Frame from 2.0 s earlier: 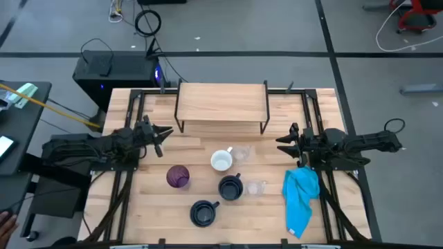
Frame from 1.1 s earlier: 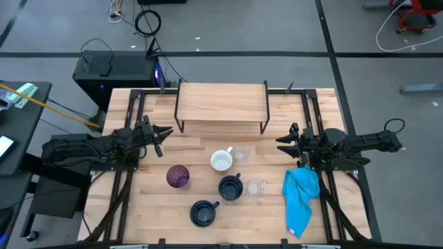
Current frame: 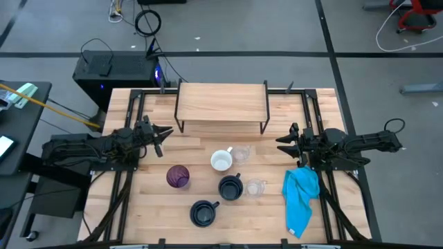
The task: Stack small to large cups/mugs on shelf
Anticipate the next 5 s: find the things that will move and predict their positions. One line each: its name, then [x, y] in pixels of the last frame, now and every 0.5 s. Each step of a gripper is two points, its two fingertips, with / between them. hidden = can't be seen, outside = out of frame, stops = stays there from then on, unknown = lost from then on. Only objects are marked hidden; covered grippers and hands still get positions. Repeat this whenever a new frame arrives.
robot's left gripper: [173, 127]/[174, 130] [174, 130]/[174, 132] [170, 142]/[169, 143] [172, 148]/[172, 151] [169, 153]/[170, 157] [169, 153]/[172, 162] [171, 156]/[174, 165] [173, 162]/[177, 170] [174, 165]/[178, 173] [177, 170]/[178, 172] [177, 171]/[177, 171]

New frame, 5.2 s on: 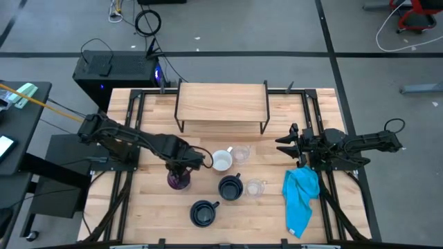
purple plastic cup: [179, 178] [182, 166] [186, 150] [190, 133] [194, 117] [199, 101] [189, 104] stops
robot's left gripper: [178, 170]/[178, 170] [182, 159]/[182, 159] [181, 143]/[181, 143] [185, 120]/[185, 120] [192, 98]/[192, 98] [193, 93]/[193, 93] [184, 97]/[184, 97] [183, 91]/[183, 92] stops

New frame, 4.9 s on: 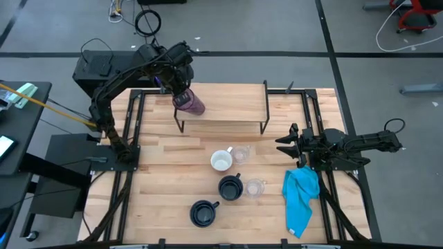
robot's right gripper: [276, 148]/[275, 141] [276, 148]/[275, 141] [276, 148]/[275, 141] [276, 148]/[275, 141] [276, 148]/[275, 141] [276, 148]/[275, 141] [283, 134]/[282, 128] [250, 116]/[253, 110] [220, 106]/[223, 98] [205, 110]/[208, 92] [201, 114]/[201, 96]

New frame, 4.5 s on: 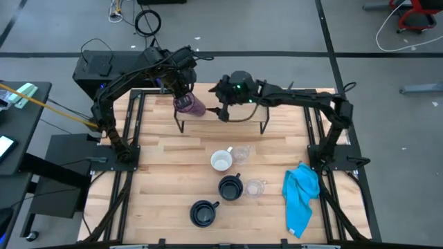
robot's left gripper: [185, 95]/[185, 95] [185, 95]/[185, 95] [185, 95]/[185, 95] [185, 95]/[185, 95] [184, 93]/[185, 95] [183, 87]/[186, 97] [177, 80]/[181, 90] [176, 85]/[179, 93] [167, 90]/[170, 98] [161, 92]/[164, 100] [165, 97]/[166, 105]
robot's right gripper: [205, 110]/[208, 92] [201, 114]/[201, 96] [195, 117]/[196, 99] [192, 116]/[193, 100] [191, 116]/[192, 101] [191, 115]/[192, 100] [192, 112]/[194, 97] [191, 112]/[192, 98] [186, 116]/[187, 101] [184, 115]/[186, 100] [182, 115]/[185, 101]

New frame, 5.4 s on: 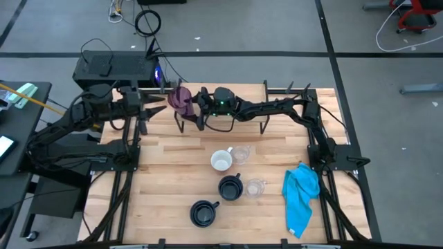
robot's right gripper: [181, 114]/[184, 100] [182, 114]/[185, 99] [183, 114]/[186, 100] [184, 116]/[187, 100] [185, 117]/[188, 102] [185, 116]/[187, 99] [188, 115]/[190, 98] [195, 119]/[197, 102] [196, 122]/[196, 106] stops

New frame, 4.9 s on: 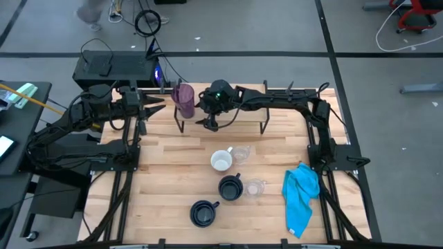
robot's left gripper: [165, 100]/[166, 105] [164, 102]/[165, 107] [164, 113]/[164, 117] [162, 120]/[162, 122] [169, 129]/[169, 131] [173, 139]/[173, 139] [176, 138]/[176, 138] [175, 141]/[175, 141] stops
robot's right gripper: [195, 123]/[195, 108] [196, 124]/[196, 108] [206, 126]/[206, 110] [208, 155]/[203, 138] [207, 168]/[203, 150] [204, 170]/[202, 153] [200, 173]/[199, 157] [200, 179]/[199, 165] [201, 179]/[200, 165] [210, 171]/[211, 157] [224, 175]/[221, 162]

